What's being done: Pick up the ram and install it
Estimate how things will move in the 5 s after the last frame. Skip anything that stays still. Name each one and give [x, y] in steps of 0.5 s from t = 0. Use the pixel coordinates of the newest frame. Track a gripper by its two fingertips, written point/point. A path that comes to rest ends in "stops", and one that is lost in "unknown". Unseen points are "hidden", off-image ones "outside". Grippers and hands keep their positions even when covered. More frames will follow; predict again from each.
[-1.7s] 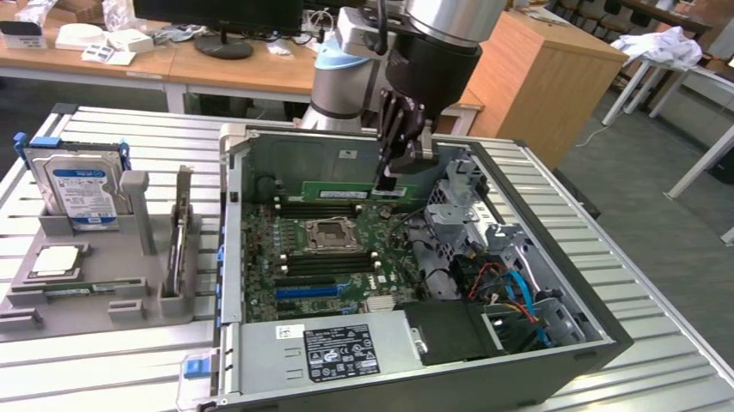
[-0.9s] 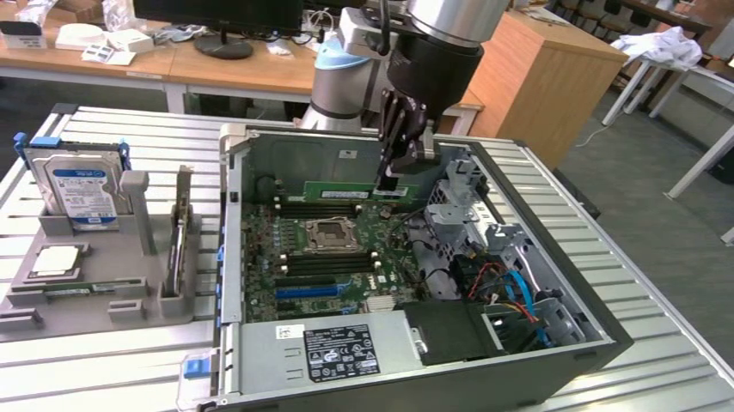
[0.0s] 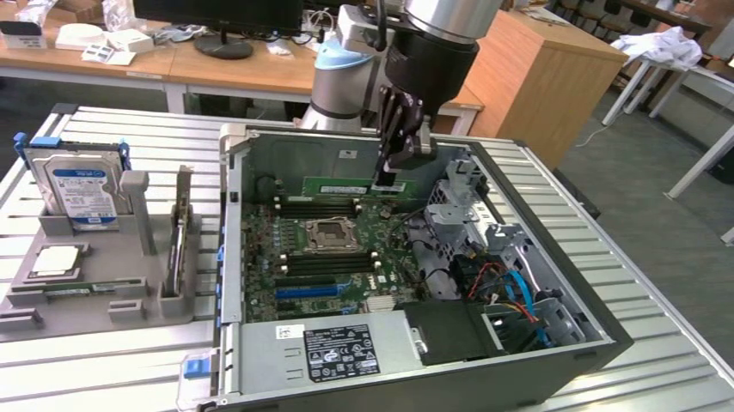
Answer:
green RAM stick: [359, 188] [358, 184] [356, 181] [356, 179] [354, 175] [353, 172] stops
gripper: [381, 181]/[381, 182] [379, 177]/[379, 178] [377, 174]/[378, 175] [376, 171]/[376, 172] [375, 168]/[375, 169] [374, 166]/[374, 166] stops

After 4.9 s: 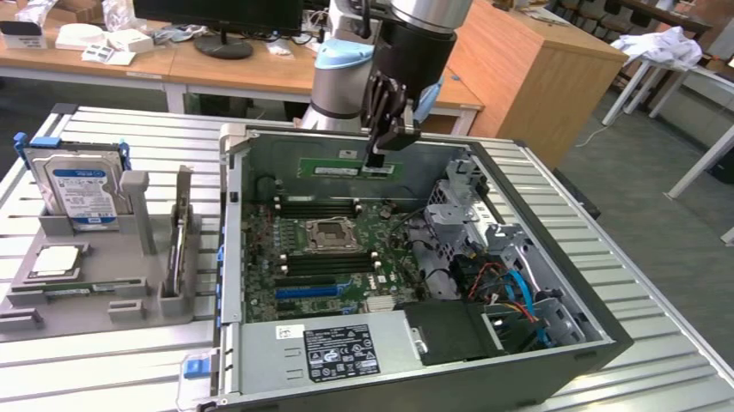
green RAM stick: [350, 169] [349, 173] [349, 176] [348, 180] [348, 184] [347, 186] [347, 189] stops
gripper: [371, 163]/[371, 164] [370, 167]/[370, 167] [369, 171]/[369, 171] [368, 174]/[368, 175] [367, 177]/[367, 178] [366, 181]/[366, 181] [365, 184]/[366, 184] stops

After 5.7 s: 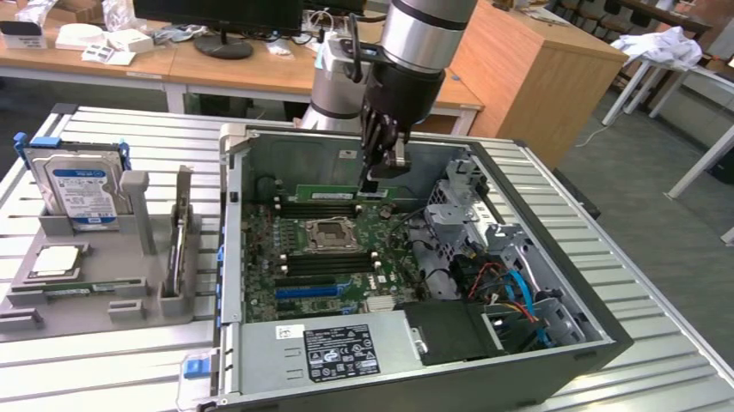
green RAM stick: [346, 193] [346, 194] [346, 195] [345, 197] [345, 200] [344, 203] [343, 206] [342, 208] stops
gripper: [365, 189]/[366, 189] [365, 189]/[365, 190] [365, 189]/[365, 190] [364, 191]/[365, 192] [364, 194]/[364, 195] [363, 197]/[363, 198] [362, 200]/[362, 201] [361, 202]/[362, 203] stops

